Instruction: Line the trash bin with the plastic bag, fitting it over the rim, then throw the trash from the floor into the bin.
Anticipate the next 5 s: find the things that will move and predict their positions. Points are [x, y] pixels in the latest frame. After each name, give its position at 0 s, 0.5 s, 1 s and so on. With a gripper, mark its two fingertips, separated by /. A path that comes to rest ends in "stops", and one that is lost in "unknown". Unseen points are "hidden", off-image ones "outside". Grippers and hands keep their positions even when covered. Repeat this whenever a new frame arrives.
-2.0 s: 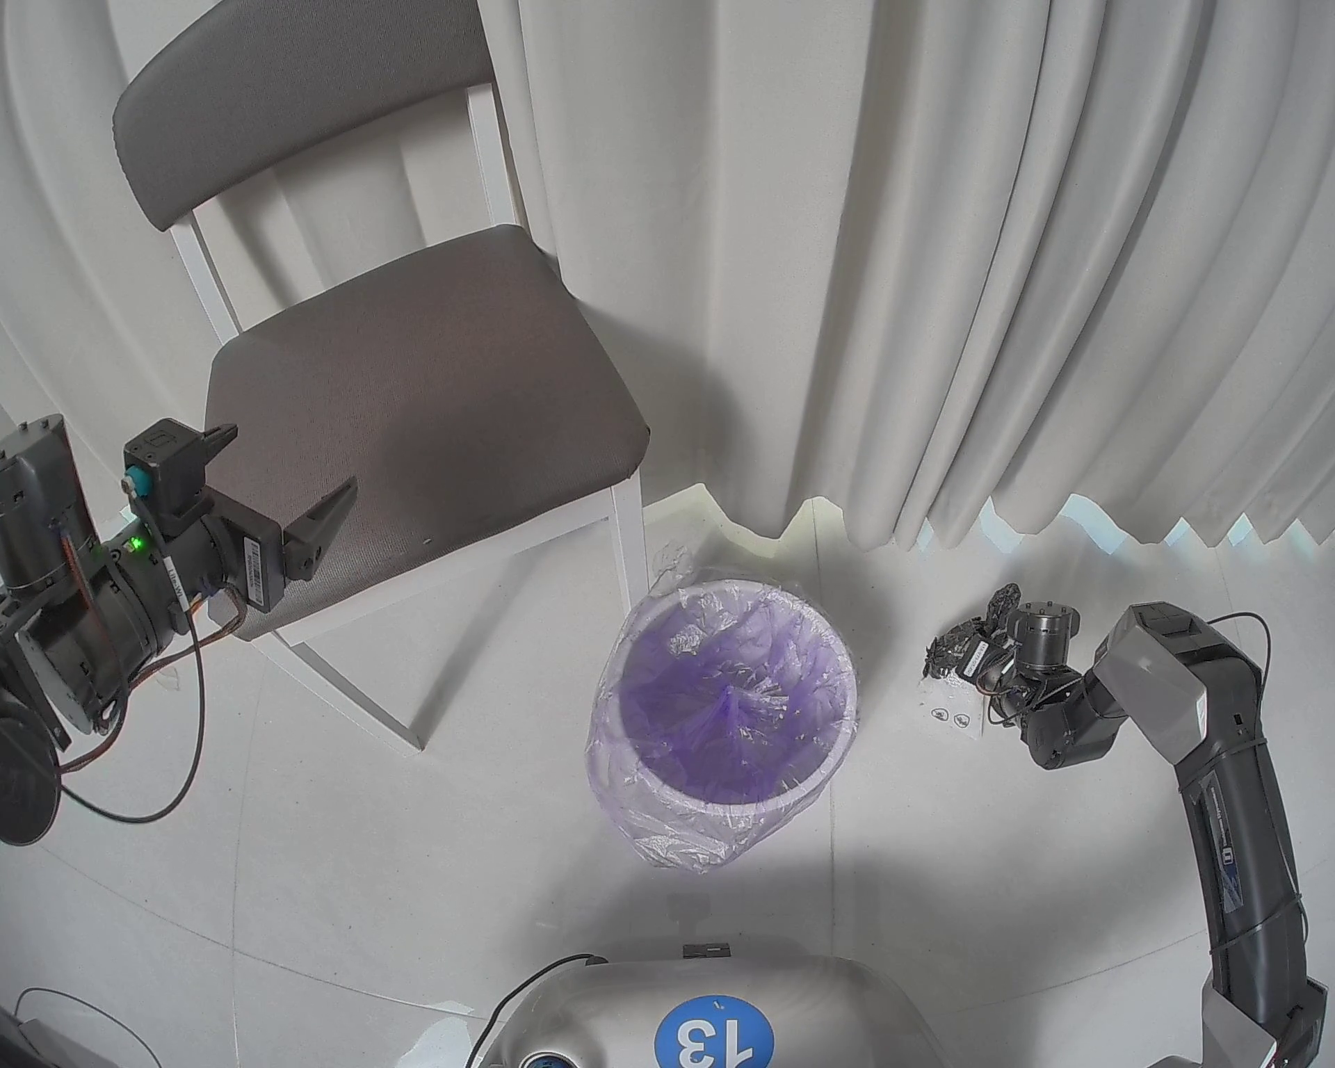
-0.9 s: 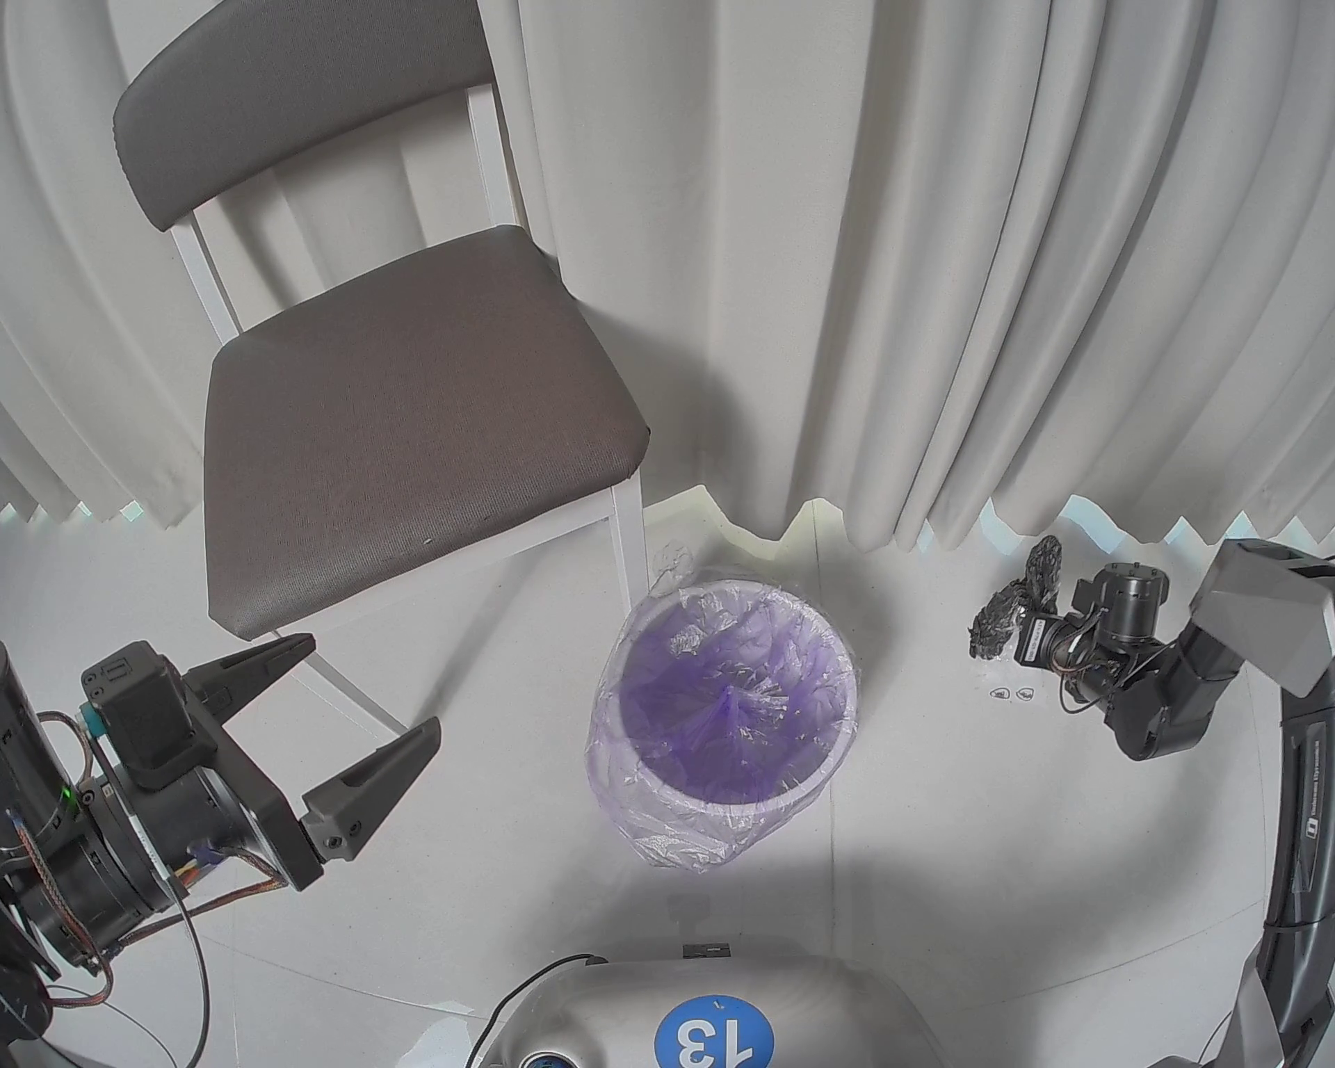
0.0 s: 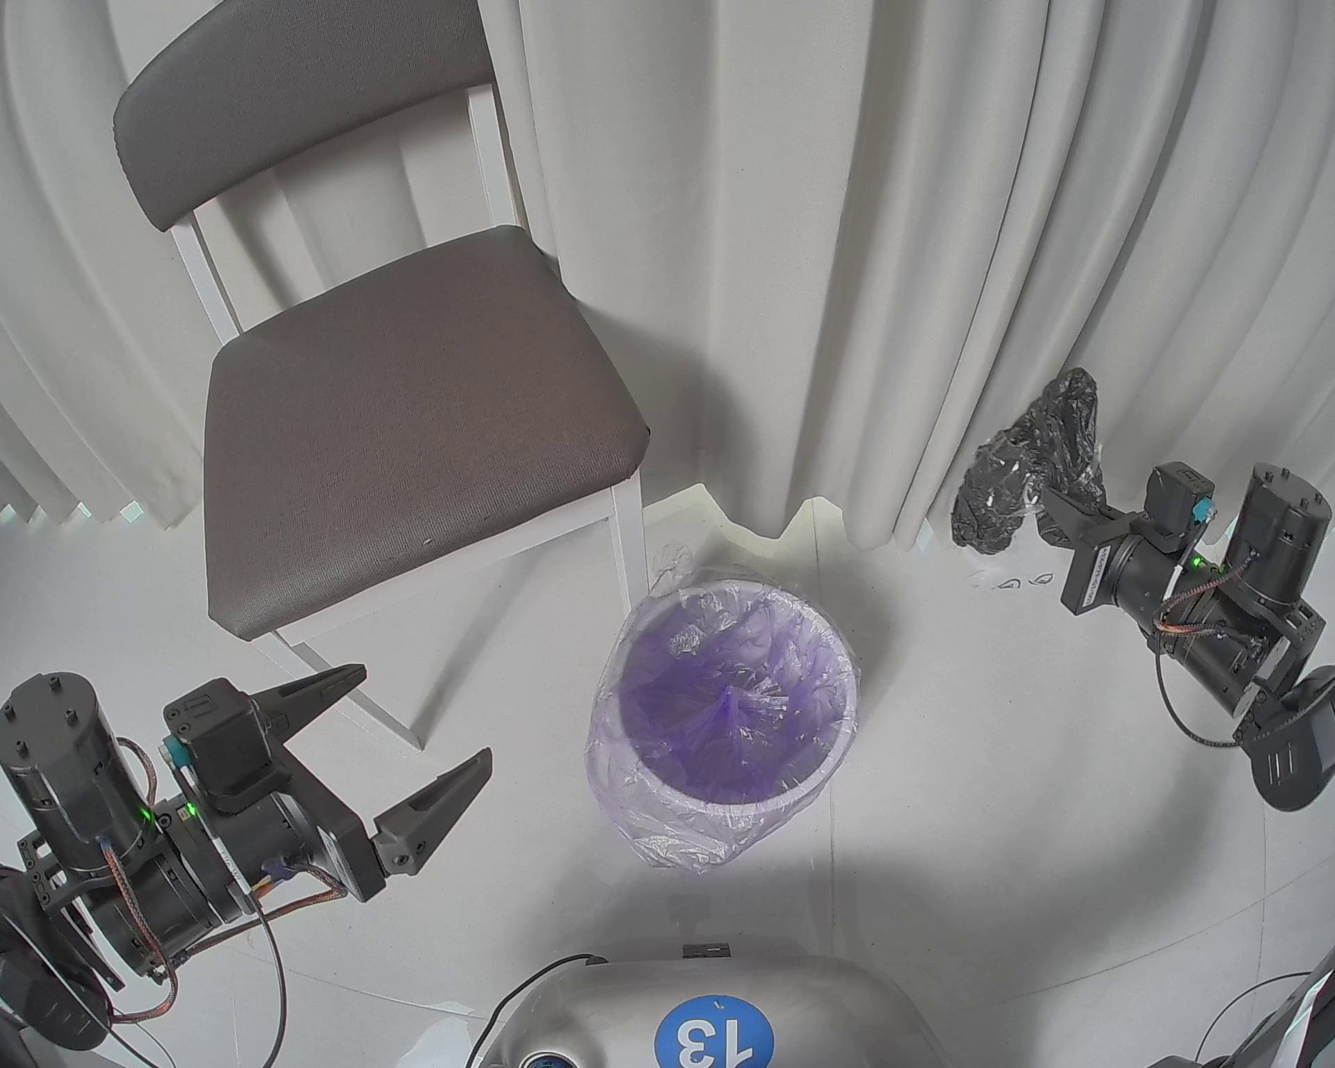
crumpled black plastic bag: [1028, 461] [895, 515] [757, 620] [750, 637] [742, 654] [729, 662] [715, 669] [703, 674] stops
white printed wrapper: [1014, 555] [876, 609] [741, 699] [731, 710] [722, 722] [722, 733] [725, 745] [728, 755] stops
robot's left gripper: [370, 684]/[491, 772] [375, 681]/[496, 769] [382, 696]/[501, 787] [388, 706]/[507, 799] [389, 720]/[506, 817] [394, 724]/[511, 822] [395, 725]/[512, 824] [402, 735]/[518, 832] [426, 803]/[532, 891] [510, 817]/[594, 893] [573, 789]/[646, 852]
robot's right gripper: [1040, 493]/[1045, 492] [898, 569]/[904, 566] [765, 653]/[770, 652] [746, 661]/[751, 660] [749, 681]/[753, 681] [751, 701]/[756, 701] [713, 701]/[796, 698] [733, 699]/[823, 681] [870, 687]/[957, 652] [917, 668]/[1002, 630] [930, 657]/[1014, 619]

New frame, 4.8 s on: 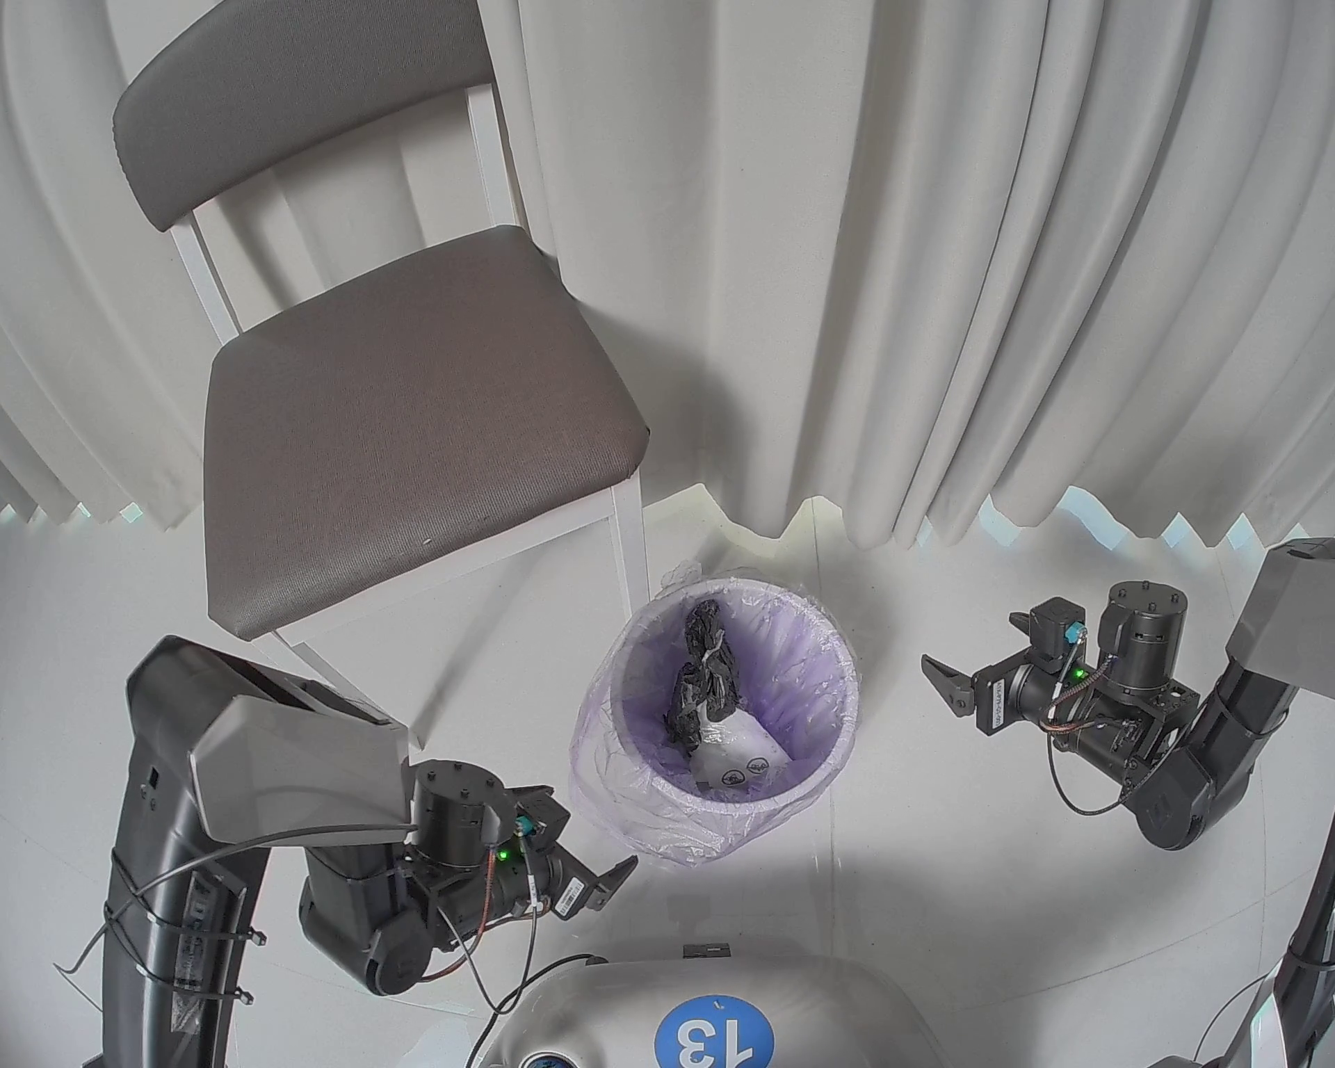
white printed wrapper: [734, 755] [734, 755] [728, 753] [718, 751] [709, 749] [709, 748] [707, 745] [705, 738] [712, 740] stops
translucent purple bin liner: [715, 715] [718, 715] [718, 703] [718, 692] [724, 699] [724, 696] [728, 695] [734, 695] [725, 692] stops
robot's left gripper: [558, 799]/[634, 866] [591, 780]/[647, 827] [616, 769]/[619, 772] [619, 732]/[622, 735] [621, 762]/[623, 764] [626, 738]/[629, 741] [633, 742]/[635, 745] [634, 742]/[643, 755] [586, 722]/[627, 776] [544, 704]/[588, 763] [546, 666]/[595, 722]
robot's right gripper: [927, 660]/[1011, 622] [933, 652]/[1016, 615] [932, 653]/[1015, 617] [930, 661]/[1012, 624] [930, 669]/[1011, 632] [931, 675]/[1012, 638] [929, 684]/[1009, 646] [929, 686]/[1009, 649] [935, 684]/[1014, 648] stops

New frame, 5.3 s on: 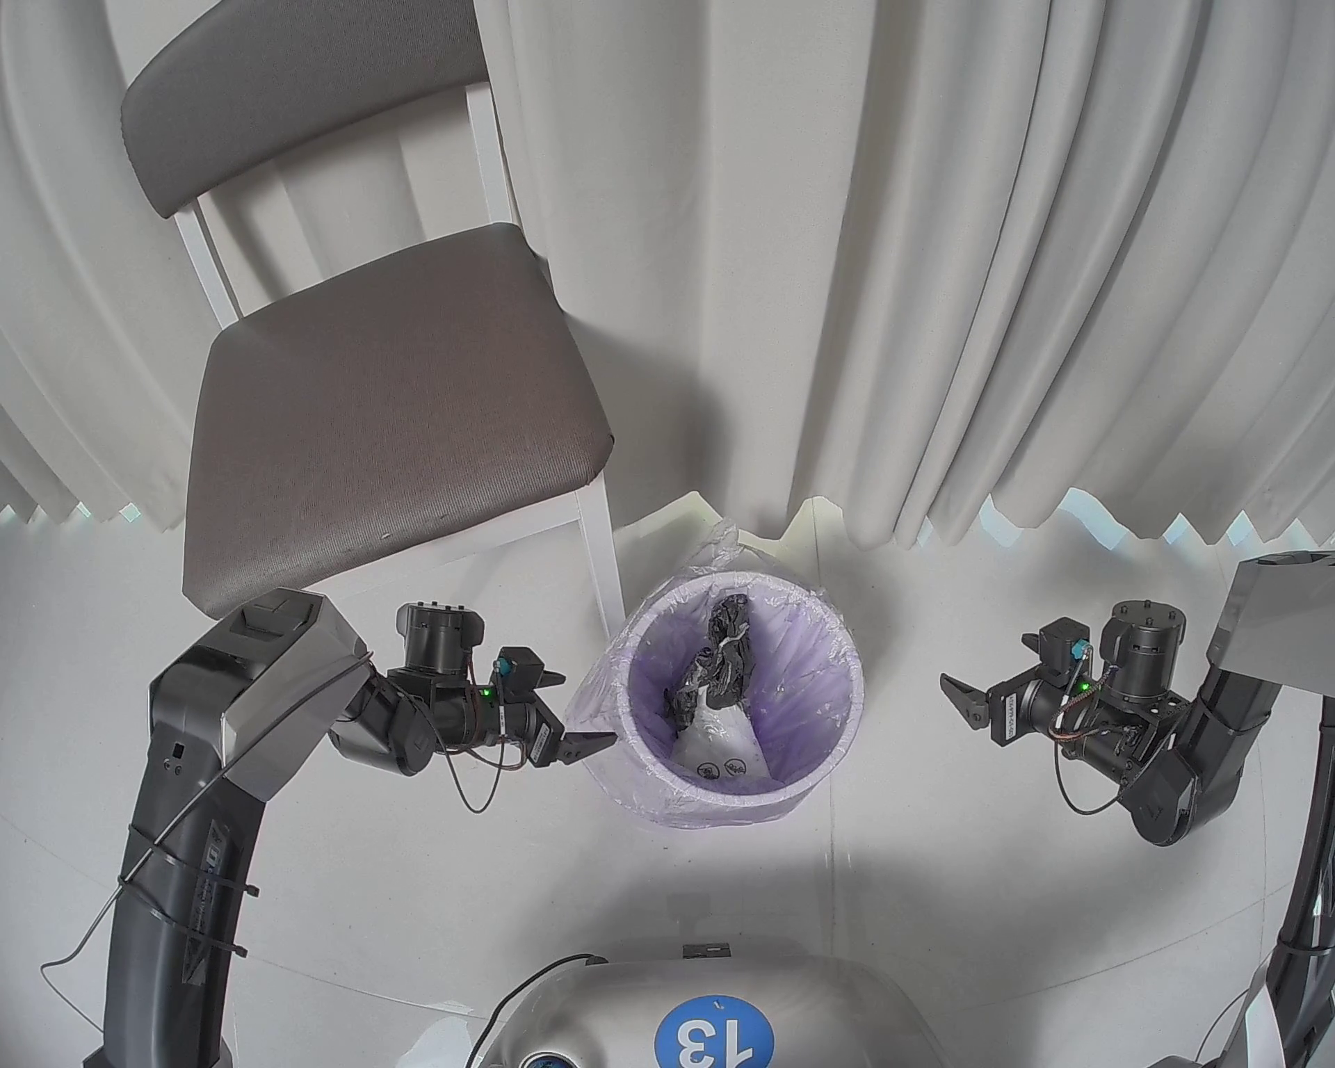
crumpled black plastic bag: [713, 659] [737, 659] stops
white printed wrapper: [718, 741] [742, 739] [757, 741] stops
purple trash bin: [741, 692] [760, 688] [774, 688] stops
translucent purple bin liner: [722, 690] [743, 690] stops
robot's left gripper: [571, 686]/[619, 742] [620, 693]/[668, 749] [614, 722]/[657, 784] [582, 735]/[628, 812] [594, 674]/[654, 764] [601, 581]/[685, 668] [591, 468]/[693, 552] [469, 336]/[581, 398] [338, 317]/[458, 336] [197, 350]/[315, 361] [77, 334]/[185, 328]
robot's right gripper: [944, 679]/[1022, 644] [944, 679]/[1022, 643] [946, 679]/[1023, 643] [949, 676]/[1026, 639] [970, 640]/[1048, 603] [977, 598]/[1056, 568] [946, 642]/[1024, 605] [993, 538]/[1065, 496] [1109, 387]/[1184, 383] [1209, 263]/[1284, 289] [1244, 226]/[1314, 260]

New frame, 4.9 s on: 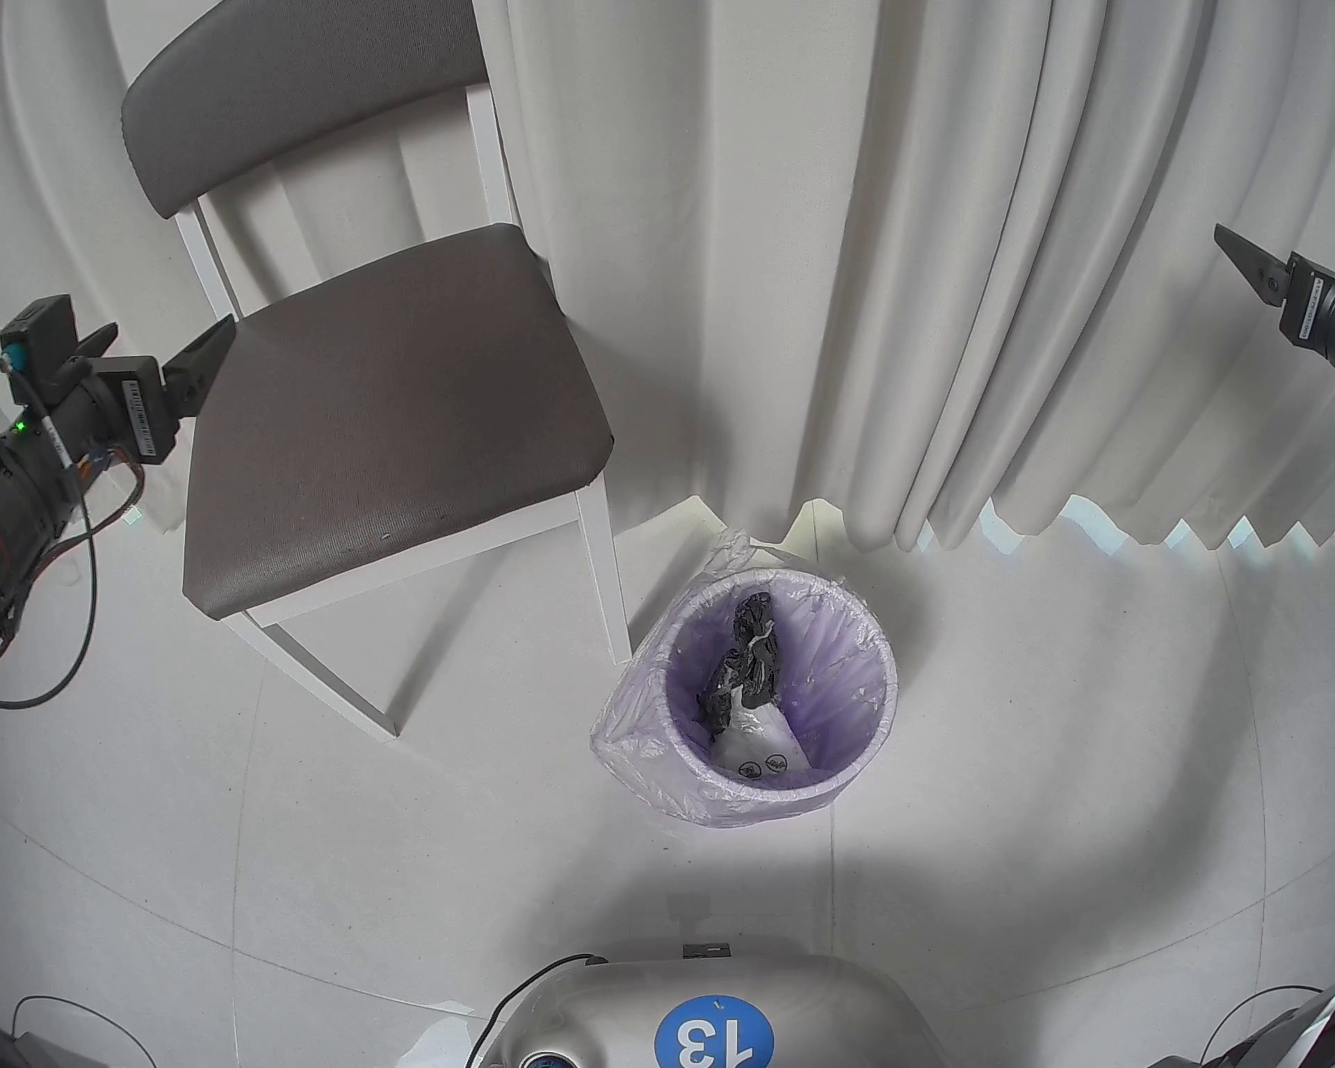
robot's left gripper: [107, 335]/[218, 334] outside/[77, 380] outside outside outside outside outside [20, 869]/[115, 911] [57, 889]/[158, 939] [76, 895]/[179, 957] [76, 894]/[179, 957]
robot's right gripper: [1229, 229]/[1300, 259] [1327, 240]/outside outside outside outside outside outside outside [1292, 870]/outside [1261, 896]/outside [1248, 914]/[1327, 832]

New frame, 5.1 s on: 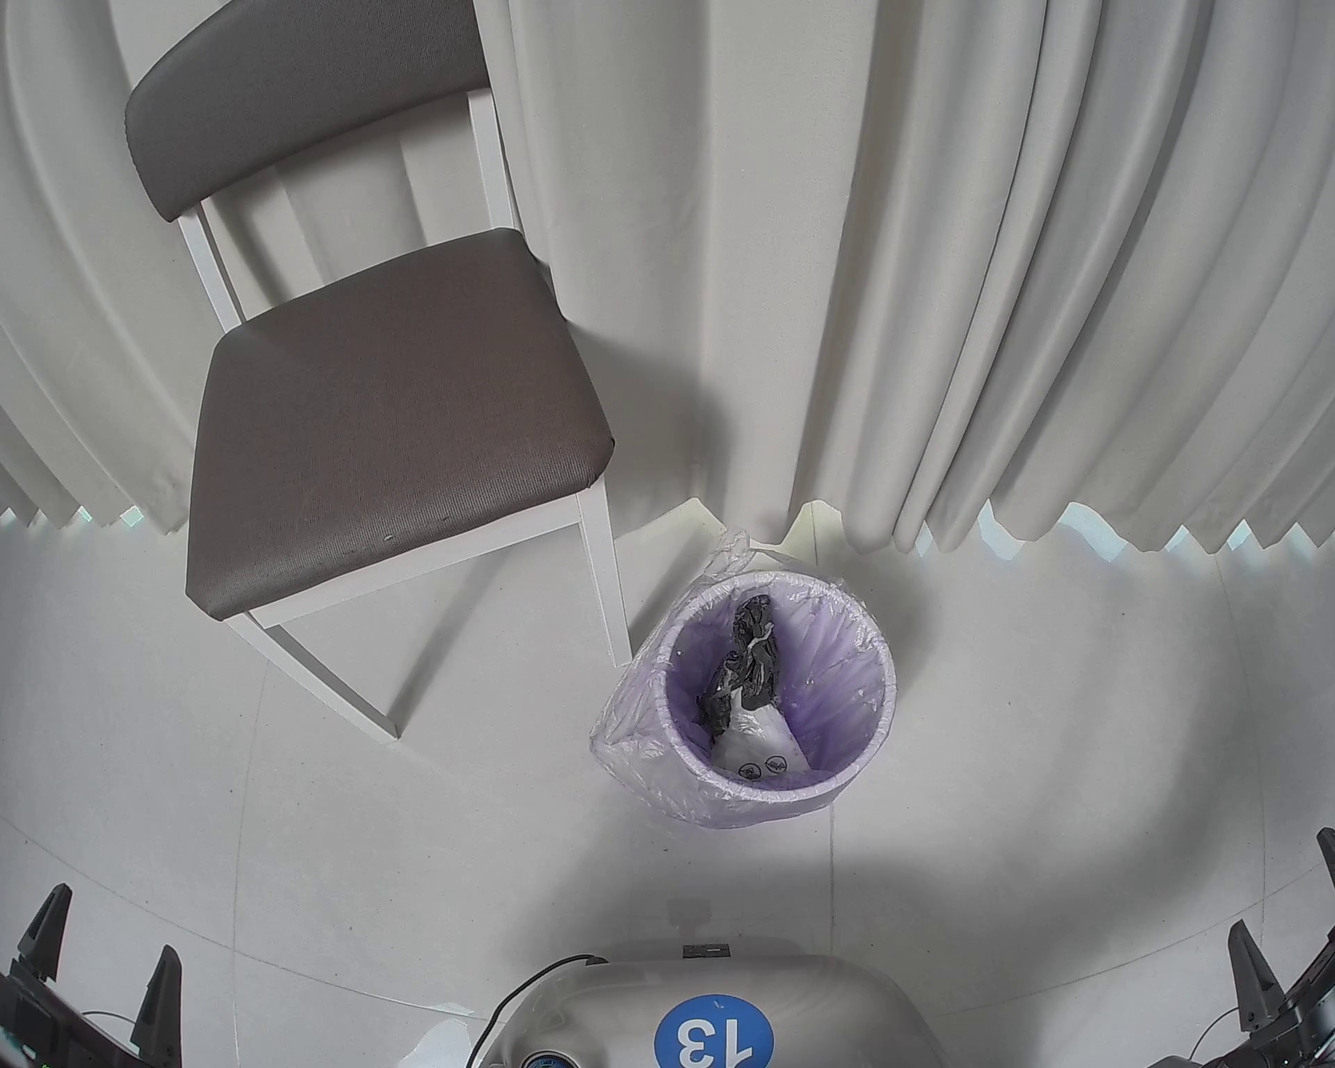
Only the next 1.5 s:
robot's right gripper: [1239, 925]/[1319, 839] [1253, 901]/[1325, 847] stops

